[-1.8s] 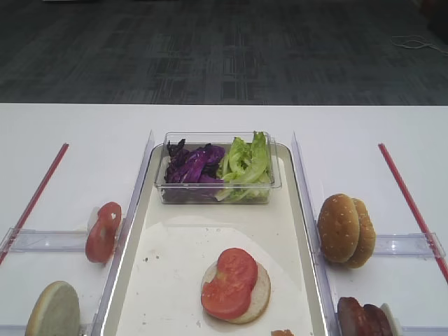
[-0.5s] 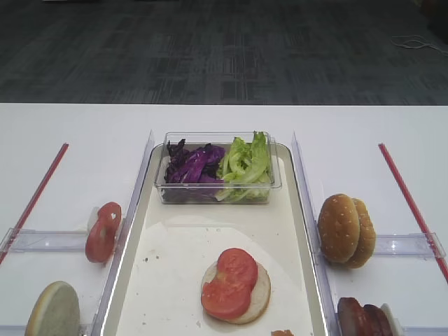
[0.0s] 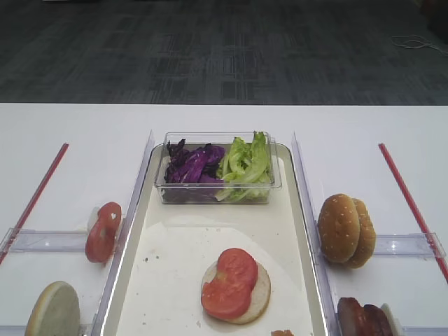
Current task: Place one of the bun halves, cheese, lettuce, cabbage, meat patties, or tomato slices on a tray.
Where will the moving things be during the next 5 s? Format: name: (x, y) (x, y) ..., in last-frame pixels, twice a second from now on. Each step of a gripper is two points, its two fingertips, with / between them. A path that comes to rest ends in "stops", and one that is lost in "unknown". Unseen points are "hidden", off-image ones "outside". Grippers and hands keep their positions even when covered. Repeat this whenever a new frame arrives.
robot's right gripper: outside outside outside (441, 288)/outside (365, 323)/(425, 325) (317, 308)/(374, 305) (307, 300)/(363, 300) (307, 313)/(363, 316) (300, 309)/(356, 313) (302, 312)/(358, 316) (293, 321)/(348, 324)

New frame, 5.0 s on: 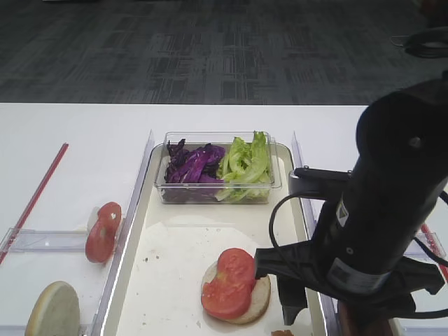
round pink meat slice: (349, 322) (349, 322) hidden hidden hidden (349, 318) (327, 305) (282, 283) (232, 266) (209, 256) (211, 249)
robot's right gripper: (294, 320)/(348, 324) (302, 330)/(343, 331) (320, 333)/(333, 333) (324, 335)/(337, 335) (341, 329)/(353, 329) (344, 310)/(356, 309) (326, 297)/(338, 297) (278, 278)/(289, 279) (233, 261)/(242, 264) (210, 250)/(218, 253) (215, 238)/(221, 242)

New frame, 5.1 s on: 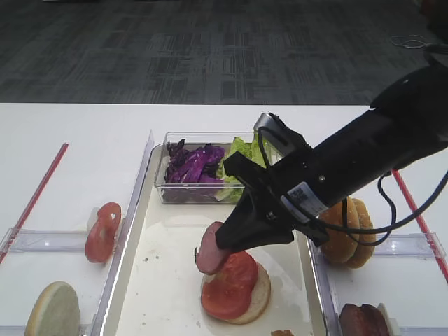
round pink meat slice: (213, 249) (213, 270) (218, 274) (222, 274) (225, 275) (226, 276) stops
robot's right gripper: (218, 239)/(225, 244) (218, 261)/(224, 265) (227, 264)/(234, 267) (231, 266)/(238, 270) (231, 268)/(247, 276) (236, 262)/(260, 271) (257, 238)/(283, 245) (283, 222)/(312, 227) (309, 214)/(340, 217) (341, 206)/(374, 206) (411, 164)/(441, 166)

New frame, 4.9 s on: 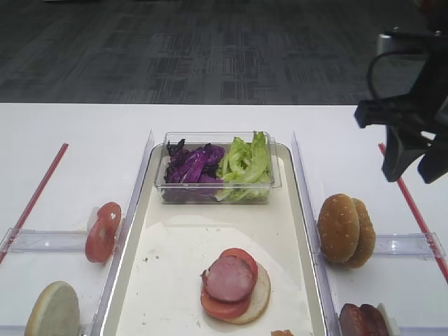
robot's right gripper: (395, 172)/(426, 173) outside outside outside outside stops

